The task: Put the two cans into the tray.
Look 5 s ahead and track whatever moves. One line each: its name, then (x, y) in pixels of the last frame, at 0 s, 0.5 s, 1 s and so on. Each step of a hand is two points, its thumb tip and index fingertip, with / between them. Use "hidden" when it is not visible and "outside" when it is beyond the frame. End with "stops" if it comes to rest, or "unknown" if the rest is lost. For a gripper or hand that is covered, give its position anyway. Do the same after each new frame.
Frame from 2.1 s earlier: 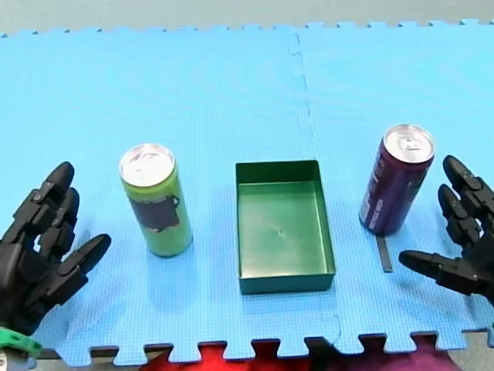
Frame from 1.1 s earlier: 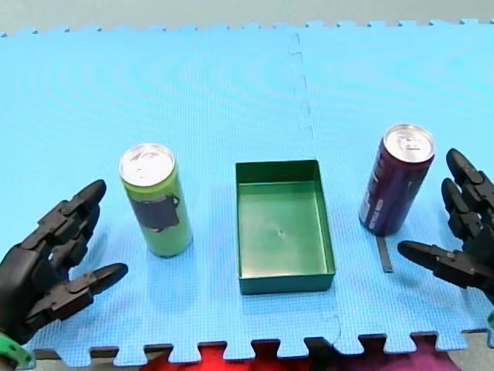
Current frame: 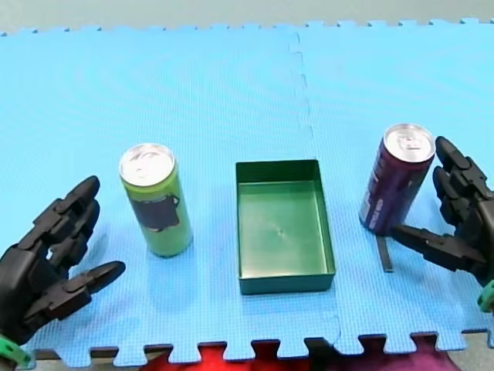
left hand: (123, 265)/(96, 178) (121, 263)/(92, 176) (117, 259)/(88, 174) (115, 251)/(84, 170) (116, 250)/(87, 170) (116, 250)/(87, 172) (115, 250)/(85, 172) (113, 251)/(83, 172) (113, 251)/(82, 172) (112, 251)/(81, 172) (110, 252)/(78, 173)
right hand: (391, 231)/(438, 138) (388, 229)/(436, 137) (388, 229)/(433, 135) (386, 226)/(432, 132) (381, 220)/(425, 125) (373, 217)/(416, 120) (366, 216)/(409, 118) (363, 212)/(409, 114) (363, 206)/(408, 109) (361, 204)/(407, 106) (359, 202)/(406, 106)

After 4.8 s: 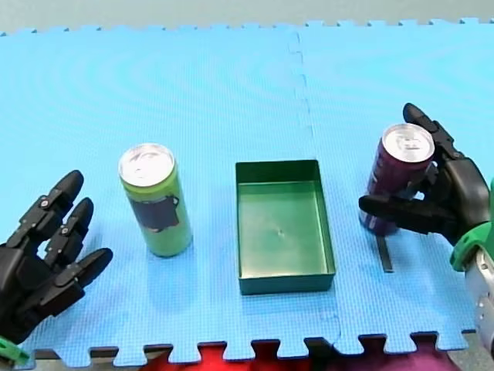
purple can: (396, 181) (396, 181) (396, 181) (396, 181) (396, 181) (391, 182) (390, 182) (390, 149) (387, 123) (378, 107) (361, 106)
left hand: (110, 251)/(79, 172) (109, 253)/(77, 174) (108, 252)/(77, 173) (106, 253)/(74, 174) (104, 254)/(72, 175) (105, 254)/(72, 175) (104, 254)/(72, 175) (103, 251)/(70, 173) (102, 248)/(69, 170) (108, 247)/(74, 169) (111, 246)/(77, 169)
right hand: (360, 202)/(406, 105) (359, 202)/(405, 107) (358, 202)/(405, 107) (357, 203)/(404, 110) (357, 203)/(400, 113) (355, 208)/(385, 136) (353, 208)/(382, 139) (349, 171)/(382, 106) (343, 144)/(378, 80) (335, 131)/(366, 64) (318, 133)/(345, 64)

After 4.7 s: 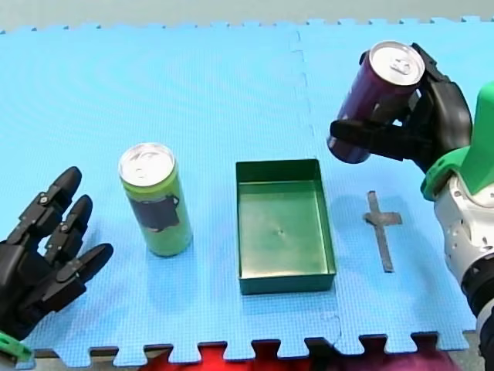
purple can: (374, 102) (355, 107) (335, 114) (313, 126) (301, 136) (302, 148) (306, 153) (308, 156) (308, 159) (308, 163) (308, 167)
left hand: (110, 247)/(76, 169) (111, 246)/(77, 169) (112, 246)/(77, 170) (113, 247)/(78, 171) (112, 247)/(76, 171) (109, 247)/(72, 170) (105, 246)/(68, 168) (103, 245)/(65, 166) (104, 244)/(66, 166) (106, 245)/(68, 166) (108, 246)/(70, 167)
right hand: (332, 128)/(361, 60) (311, 136)/(337, 67) (290, 144)/(313, 74) (269, 155)/(291, 85) (258, 165)/(279, 96) (260, 175)/(281, 108) (264, 181)/(285, 114) (267, 183)/(288, 117) (267, 186)/(288, 120) (267, 191)/(288, 125) (268, 196)/(287, 131)

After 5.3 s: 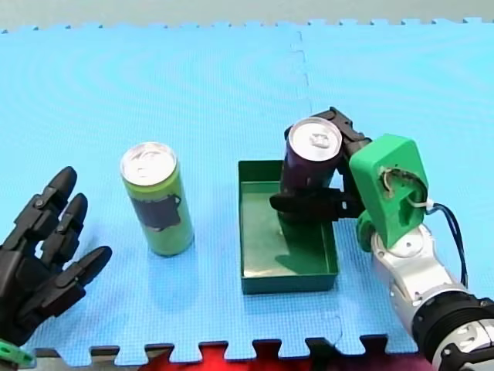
left hand: (109, 249)/(72, 169) (109, 252)/(70, 172) (107, 253)/(69, 172) (108, 253)/(69, 173) (108, 253)/(70, 172) (106, 252)/(69, 171) (103, 250)/(66, 168) (101, 248)/(63, 168) (97, 248)/(59, 167) (97, 245)/(57, 164) (111, 248)/(55, 155)
right hand: (271, 200)/(286, 135) (272, 206)/(287, 141) (271, 205)/(288, 140) (274, 200)/(310, 109) (282, 199)/(319, 101) (311, 198)/(335, 99) (319, 199)/(338, 99) (336, 205)/(353, 104) (367, 214)/(382, 111) (371, 216)/(391, 113) (368, 220)/(391, 117)

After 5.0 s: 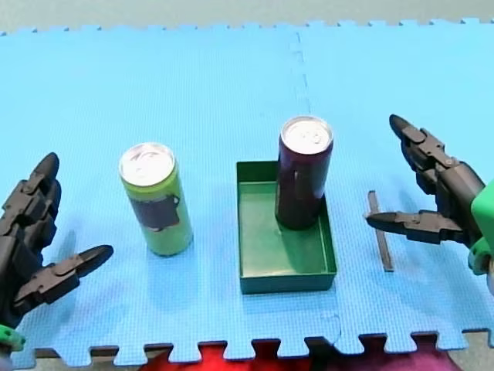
left hand: (111, 248)/(55, 155) (130, 253)/(82, 154) (141, 253)/(94, 155) (149, 245)/(101, 149) (156, 242)/(107, 144) (163, 236)/(115, 138) (171, 232)/(124, 132) (178, 229)/(136, 131) (182, 226)/(144, 128) (188, 225)/(151, 128) (196, 225)/(162, 129)
right hand: (368, 220)/(391, 117) (367, 220)/(395, 116) (368, 218)/(398, 114) (367, 216)/(397, 112) (367, 216)/(397, 111) (369, 214)/(400, 109) (370, 212)/(402, 106) (372, 209)/(405, 103) (373, 209)/(407, 101) stops

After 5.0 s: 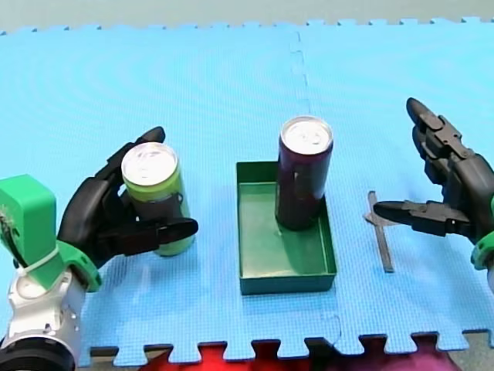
green can: (159, 199) (169, 202) (177, 205) (178, 206) (175, 199) (172, 187) (178, 183) (190, 179) (209, 166) (235, 152) (258, 145)
left hand: (196, 225)/(162, 129) (202, 229)/(175, 134) (208, 237)/(201, 165) (211, 240)/(196, 167) (211, 232)/(192, 160) (211, 223)/(190, 151) (218, 223)/(195, 148) (232, 223)/(210, 141) (252, 216)/(231, 126) (278, 207)/(260, 109) (303, 202)/(284, 100)
right hand: (375, 208)/(409, 100) (377, 206)/(413, 98) (379, 204)/(416, 95) (380, 202)/(419, 93) (380, 202)/(419, 90) (378, 202)/(418, 91) (372, 205)/(411, 94) (369, 206)/(407, 95) (368, 208)/(406, 98) (369, 209)/(406, 101) (370, 210)/(408, 103)

